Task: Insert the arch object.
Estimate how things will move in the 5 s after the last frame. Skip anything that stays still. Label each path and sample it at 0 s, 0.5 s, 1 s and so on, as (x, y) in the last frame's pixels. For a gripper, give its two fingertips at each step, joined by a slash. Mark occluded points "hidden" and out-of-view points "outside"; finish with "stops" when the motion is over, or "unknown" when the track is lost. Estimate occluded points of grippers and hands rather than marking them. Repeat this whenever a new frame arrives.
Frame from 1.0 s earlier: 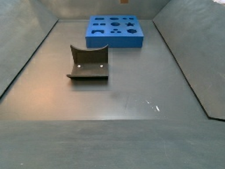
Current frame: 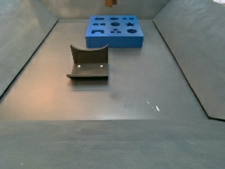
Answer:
brown arch peg: (111, 3) (107, 4) (104, 6) (102, 9) (101, 11) (100, 14) (98, 14) (96, 15) (96, 16) (98, 16) (99, 17)
robot gripper: outside outside outside outside outside outside outside (100, 2)/(99, 1) (101, 4)/(100, 3) (102, 8)/(101, 6) (104, 12)/(102, 9)

